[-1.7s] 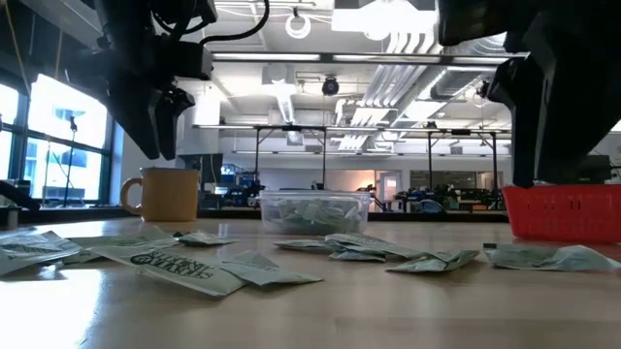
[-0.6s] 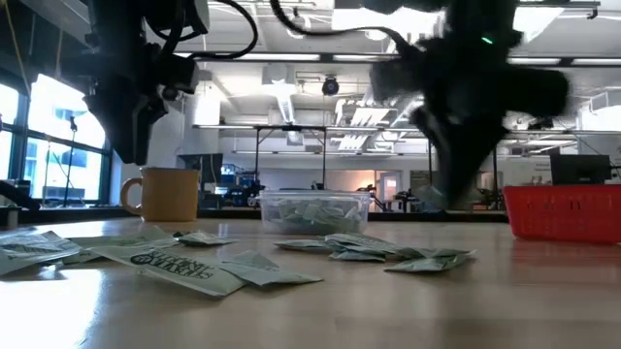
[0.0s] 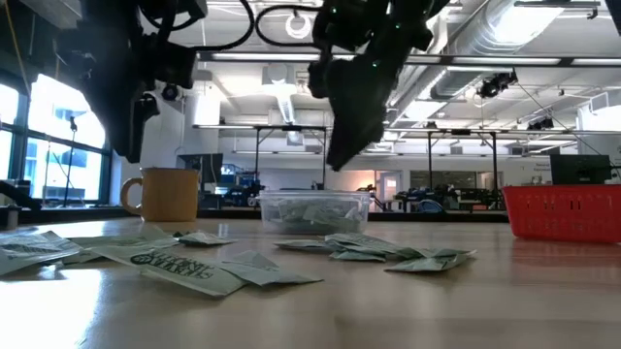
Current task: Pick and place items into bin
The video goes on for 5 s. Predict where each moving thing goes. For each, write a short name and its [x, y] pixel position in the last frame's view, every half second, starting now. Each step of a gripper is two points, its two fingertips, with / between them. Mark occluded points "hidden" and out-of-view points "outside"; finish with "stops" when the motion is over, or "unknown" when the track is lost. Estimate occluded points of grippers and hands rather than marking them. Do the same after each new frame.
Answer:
green stevia packet: [430, 262] [440, 262] [450, 263] [438, 257] [411, 249] [411, 249] [411, 249] [411, 249] [411, 249] [411, 249] [402, 237]
green stevia packet: [374, 244] [375, 245] [376, 245] [380, 243] [382, 239] [376, 237] [376, 237] [401, 223] [334, 182] [298, 193] [285, 208]
green stevia packet: [359, 241] [359, 241] [359, 241] [353, 240] [343, 238] stops
green stevia packet: [306, 245] [306, 245] [306, 245] [300, 244] [292, 243] stops
robot's left gripper: [137, 163]/[129, 156] [151, 160]/[140, 156] [151, 160]/[136, 157] [148, 161]/[132, 157] [148, 161]/[133, 157] [152, 160]/[138, 157] [150, 161]/[136, 159] [150, 161]/[137, 159] [149, 161]/[135, 159] [134, 181]/[109, 170] [144, 180]/[118, 172]
robot's right gripper: [332, 161]/[336, 166] [457, 149]/[404, 154] [435, 241]/[402, 232] [438, 251]/[424, 245] [334, 159]/[334, 159] [379, 163]/[374, 164] [383, 228]/[362, 222] [386, 238]/[384, 237] [305, 154]/[306, 155] [371, 148]/[361, 155] [446, 202]/[381, 192]

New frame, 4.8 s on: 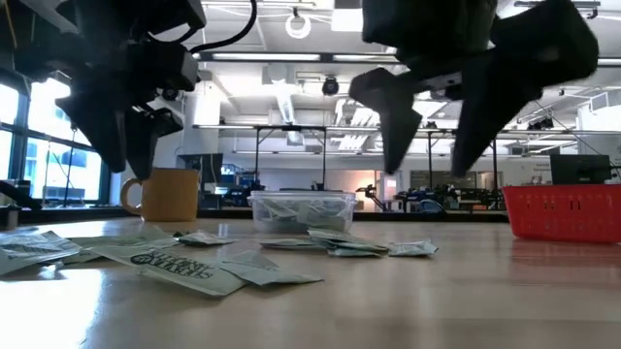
green stevia packet: [411, 249] [388, 218] [366, 186] [343, 155] [326, 190] [315, 210] stops
robot's left gripper: [146, 180]/[120, 171] [136, 183]/[108, 176] [134, 184]/[106, 179] [137, 184]/[111, 180] [183, 125]/[169, 119] [180, 163]/[168, 148] [148, 173]/[130, 164] [132, 177]/[109, 171] [137, 177]/[114, 172] [135, 179]/[115, 175] [134, 183]/[113, 182]
robot's right gripper: [447, 171]/[389, 169] [421, 211]/[377, 204] [440, 265]/[406, 255] [342, 163]/[342, 163] [312, 186]/[314, 187] [409, 178]/[396, 181] [397, 184]/[384, 186] [355, 239]/[355, 237] [325, 162]/[326, 162] [380, 182]/[372, 188] [368, 240]/[360, 235]

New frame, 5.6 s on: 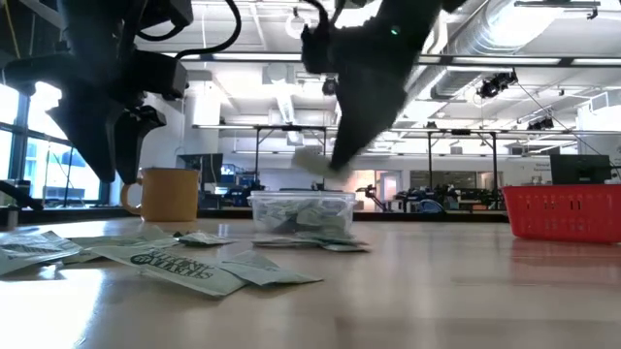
green stevia packet: [321, 164] [305, 194] [305, 204] stops
green stevia packet: [326, 237] [326, 237] [326, 237] [326, 237] [326, 237] [326, 237] [326, 237] [326, 237] [327, 233] [332, 217] [337, 202]
green stevia packet: [29, 251] [29, 251] [29, 251] [34, 249] [40, 246] [108, 215] [244, 195] [286, 204] stops
robot's left gripper: [132, 184]/[111, 182] [147, 179]/[128, 177] [101, 200]/[85, 186] [4, 222]/[47, 203] outside/[54, 258] [113, 234]/[115, 234] [283, 149]/[283, 148] [215, 156]/[214, 144] [136, 150]/[130, 140] [120, 148]/[116, 140] [124, 150]/[122, 143]
robot's right gripper: [336, 167]/[336, 167] [318, 174]/[321, 175] [382, 179]/[368, 180] [446, 225]/[435, 211] [443, 233]/[432, 216] [436, 227]/[429, 211] [423, 174]/[428, 165] [394, 161]/[376, 161] [357, 228]/[343, 222] [349, 237]/[348, 237] [315, 158]/[315, 157]

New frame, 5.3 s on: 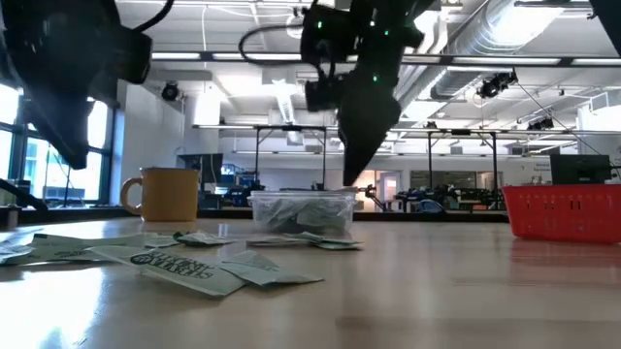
green stevia packet: [337, 246] [337, 246] [337, 246] [337, 246] [337, 246] [337, 246] [344, 246] [365, 243] stops
green stevia packet: [279, 241] [279, 241] [279, 241] [279, 241] [279, 241] [279, 241] [285, 241] [336, 166] [315, 198] stops
green stevia packet: [150, 239] [154, 239] [183, 224] [258, 167] [285, 186] [296, 194] stops
green stevia packet: [204, 238] [205, 238] [210, 238] [210, 238] [210, 238] [210, 238] [210, 238] [210, 238] [210, 238] [213, 229] [217, 219]
robot's left gripper: [82, 168]/[84, 155] [85, 236]/[129, 216] [142, 261]/[157, 259] [270, 141]/[270, 141] [249, 158]/[257, 154] [138, 143]/[142, 141] [106, 161]/[104, 162] [110, 154]/[109, 155] [153, 154]/[159, 146] [167, 204]/[195, 194] [180, 245]/[211, 242]
robot's right gripper: [348, 183]/[347, 182] [405, 192]/[393, 184] [436, 193]/[431, 187] [437, 192]/[438, 185] [435, 173]/[418, 176] [336, 212]/[341, 211] [323, 244]/[336, 243] [332, 166]/[334, 167] [322, 168]/[330, 175] [411, 199]/[404, 197] [455, 215]/[445, 211]

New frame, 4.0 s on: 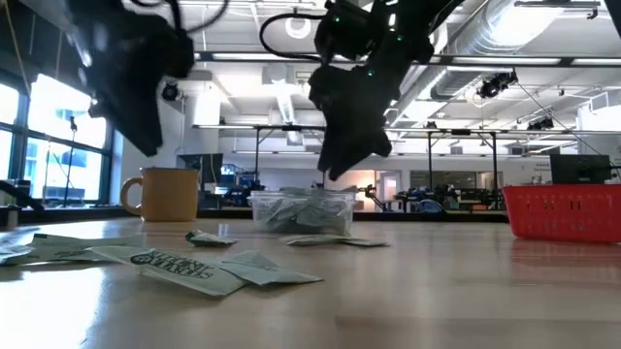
green stevia packet: [365, 243] [365, 243] [365, 243] [365, 243] [365, 243] [365, 243] [365, 243] [378, 238] [393, 235] [405, 239] [417, 242]
green stevia packet: [316, 239] [316, 239] [316, 239] [316, 239] [316, 239] [316, 239] [315, 239] [329, 229] [344, 226] [354, 232] [363, 237]
green stevia packet: [210, 238] [213, 229] [217, 219] [227, 209] [268, 200] [284, 196] stops
robot's left gripper: [153, 154]/[159, 146] [167, 204]/[195, 194] [180, 245]/[211, 242] [228, 185]/[230, 185] [268, 177]/[283, 176] [160, 147]/[172, 145] [105, 168]/[110, 169] [88, 170]/[92, 170] [102, 169]/[109, 169] [116, 167]/[125, 166] [120, 166]/[129, 165]
robot's right gripper: [322, 168]/[330, 175] [411, 199]/[404, 197] [455, 215]/[445, 211] [432, 188]/[430, 185] [425, 176]/[426, 180] [386, 174]/[382, 186] [361, 228]/[381, 233] [361, 262]/[367, 256] [345, 155]/[345, 155] [384, 170]/[385, 180] [418, 211]/[409, 211]

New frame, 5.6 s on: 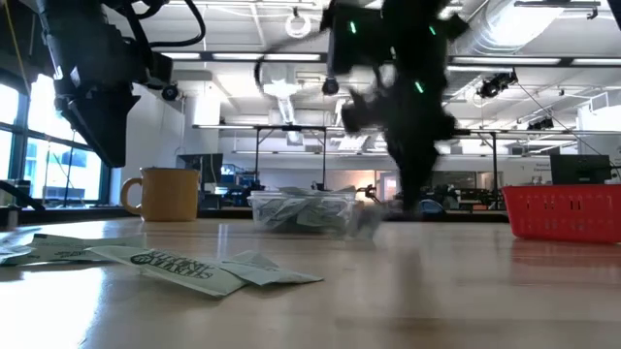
green stevia packet: [399, 207] [334, 153] [318, 188] [313, 192] stops
green stevia packet: [364, 223] [397, 232] [397, 232] [397, 232] [397, 232] [397, 232] [398, 232] [438, 234] [451, 235] [456, 235] [459, 236]
robot's left gripper: [115, 167]/[123, 167] [124, 164]/[134, 164] [126, 164]/[136, 164] [125, 164]/[136, 164] [120, 165]/[131, 165] [116, 171]/[126, 170] [117, 171]/[124, 172] [120, 170]/[127, 171] [123, 169]/[130, 171] [119, 170]/[125, 171] [114, 170]/[119, 172]
robot's right gripper: [411, 212]/[411, 212] [333, 159]/[333, 159] [313, 179]/[314, 180] [284, 179]/[286, 179] [290, 148]/[292, 149] [394, 199]/[410, 205] [385, 223]/[406, 221] [417, 237]/[421, 236] [385, 150]/[385, 150] [430, 198]/[459, 199] [461, 248]/[472, 244]

